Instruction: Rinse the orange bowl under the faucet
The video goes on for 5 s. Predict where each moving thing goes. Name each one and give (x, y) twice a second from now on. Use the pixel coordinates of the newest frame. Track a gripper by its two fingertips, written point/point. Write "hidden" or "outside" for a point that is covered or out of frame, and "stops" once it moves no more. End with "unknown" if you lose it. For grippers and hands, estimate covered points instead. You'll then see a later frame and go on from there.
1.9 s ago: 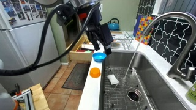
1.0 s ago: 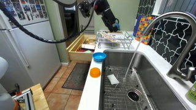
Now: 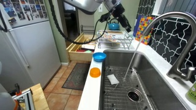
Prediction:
gripper: (130, 32)/(131, 29) (136, 34)/(137, 27) (143, 33)/(143, 27) (145, 34)/(145, 29) (148, 36)/(149, 32) (152, 36)/(152, 33) (153, 37)/(155, 36) (131, 39)/(135, 37) (111, 40)/(116, 38) (110, 40)/(114, 39) (100, 47)/(101, 45)

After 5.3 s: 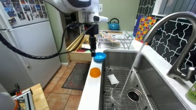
orange bowl: (95, 73) (95, 73) (95, 73) (95, 73) (95, 73) (95, 73) (99, 70) (103, 67) (107, 66) (122, 69) (129, 69)
gripper: (94, 57)/(92, 53) (93, 69)/(89, 63) (91, 75)/(87, 68) (94, 76)/(89, 69) (94, 76)/(90, 68) (95, 76)/(92, 69) (96, 75)/(94, 69) (104, 70)/(101, 64) (107, 69)/(104, 63) (122, 72)/(120, 65) (129, 72)/(127, 66)

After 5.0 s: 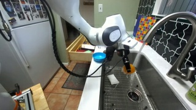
orange bowl: (129, 69) (129, 68) (128, 68) (127, 68) (125, 67) (120, 64) (118, 63) (109, 64) (99, 67) (95, 70) (95, 70)
gripper: (129, 72)/(127, 66) (129, 71)/(127, 65) (129, 71)/(127, 66) (129, 71)/(127, 66) (125, 70)/(123, 64) (119, 66)/(117, 60) (120, 66)/(119, 59) (109, 68)/(107, 61) (100, 70)/(95, 64) (98, 72)/(92, 67) (100, 70)/(91, 64)

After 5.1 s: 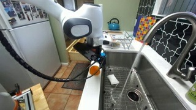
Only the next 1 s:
gripper: (101, 68)/(92, 61) (102, 55)/(95, 48) (102, 50)/(97, 42)

